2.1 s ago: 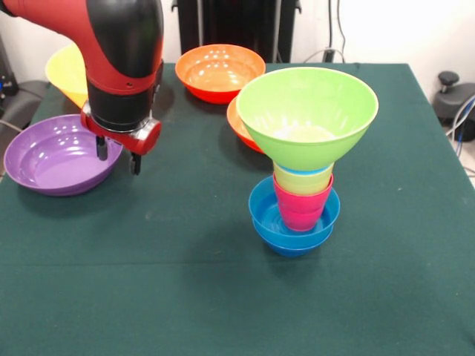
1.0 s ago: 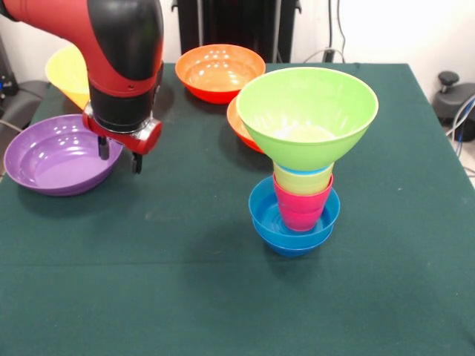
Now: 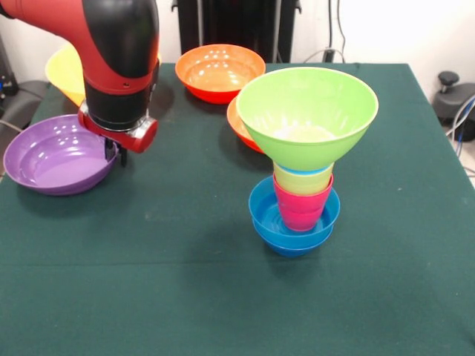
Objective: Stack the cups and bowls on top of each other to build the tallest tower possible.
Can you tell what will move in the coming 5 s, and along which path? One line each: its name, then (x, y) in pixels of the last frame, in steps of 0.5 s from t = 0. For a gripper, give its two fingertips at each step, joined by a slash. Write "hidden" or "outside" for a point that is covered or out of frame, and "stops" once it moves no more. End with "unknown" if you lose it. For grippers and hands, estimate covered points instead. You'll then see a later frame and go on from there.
purple bowl: (62, 155) (60, 154) (60, 154) (61, 154) (65, 160) (64, 158) (50, 148) (31, 137) (27, 126) (40, 129) (56, 132)
gripper: (118, 165)/(117, 164) (116, 163)/(116, 163) (115, 163)/(115, 163) (115, 165)/(115, 165) (117, 168)/(117, 168) (120, 163)/(120, 163) (110, 152)/(110, 152) (96, 143)/(96, 143) (91, 130)/(91, 130) (118, 136)/(118, 136) (134, 141)/(134, 141)

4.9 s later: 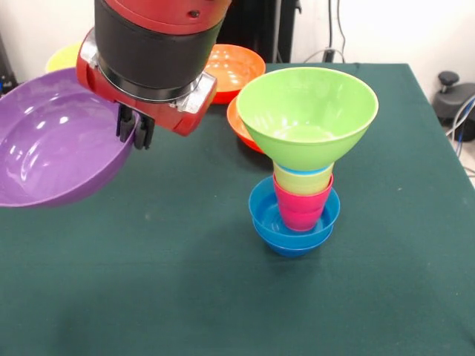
purple bowl: (56, 137) (56, 110) (70, 80) (95, 66) (139, 64) (175, 70) (179, 71) (191, 65) (228, 62) (260, 68) (282, 75)
gripper: (134, 144)/(134, 144) (138, 119)/(138, 119) (156, 87)/(156, 87) (189, 63)/(189, 63) (243, 61)/(243, 61) (278, 72)/(278, 72) (276, 77)/(276, 77) (288, 75)/(288, 75) (326, 75)/(326, 75) (356, 93)/(356, 93) (377, 102)/(377, 102)

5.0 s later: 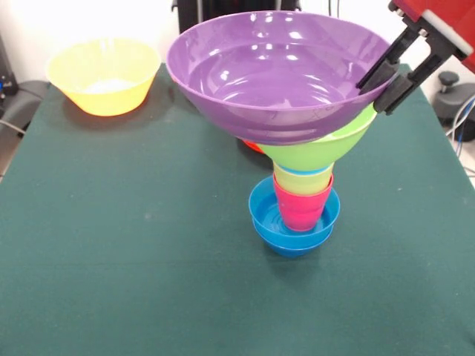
purple bowl: (282, 75) (301, 72) (324, 64) (351, 59) (352, 65) (326, 77) (321, 84) (315, 82) (301, 76) (303, 68) (319, 65)
gripper: (376, 102)/(376, 102) (391, 99)/(391, 99) (405, 94)/(405, 94) (436, 84)/(436, 84) (436, 88)/(436, 88) (406, 101)/(406, 101) (398, 108)/(398, 108) (392, 107)/(392, 107) (373, 101)/(373, 101) (376, 87)/(376, 87) (402, 78)/(402, 78)

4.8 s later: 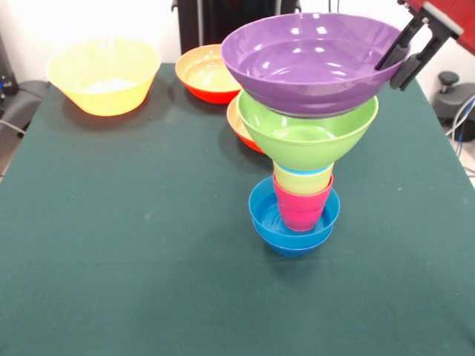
purple bowl: (315, 64) (325, 67) (331, 71) (310, 73) (289, 73) (283, 76) (286, 80) (290, 82) (291, 84) (293, 85) (296, 84)
gripper: (393, 81)/(393, 81) (412, 82)/(412, 82) (412, 85)/(412, 85) (386, 88)/(386, 88) (358, 91)/(358, 91) (353, 94)/(353, 94) (356, 99)/(356, 99) (360, 100)/(360, 100) (362, 102)/(362, 102) stops

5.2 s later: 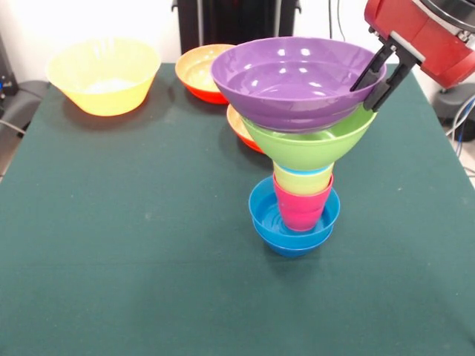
purple bowl: (298, 84) (306, 83) (309, 85) (312, 86) (317, 87) (318, 87) (317, 87) (316, 87) (317, 88) (320, 91) (327, 93)
gripper: (365, 103)/(365, 103) (371, 103)/(371, 103) (375, 104)/(375, 104) (378, 105)/(378, 105) (384, 105)/(384, 105) (384, 105)/(384, 105) (383, 106)/(383, 106) (382, 106)/(382, 106) (382, 107)/(382, 107) (386, 111)/(386, 111) (394, 112)/(394, 112)

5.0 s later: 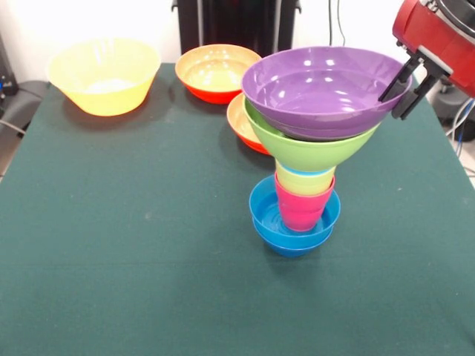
purple bowl: (327, 93) (327, 93) (318, 90) (308, 88) (307, 88) (307, 88) (307, 90) (307, 91) (308, 91) (305, 88) (313, 88)
green bowl: (313, 119) (313, 119) (313, 119) (309, 115) (308, 113) (308, 113) (307, 112) (307, 112) (306, 110) (304, 105) (310, 105)
gripper: (394, 112)/(394, 112) (393, 111)/(393, 111) (384, 109)/(384, 109) (370, 107)/(370, 107) (369, 107)/(369, 107) (369, 107)/(369, 107) (367, 110)/(367, 110) (366, 112)/(366, 112) (374, 121)/(357, 105) (381, 127)/(351, 100) (387, 128)/(357, 101)

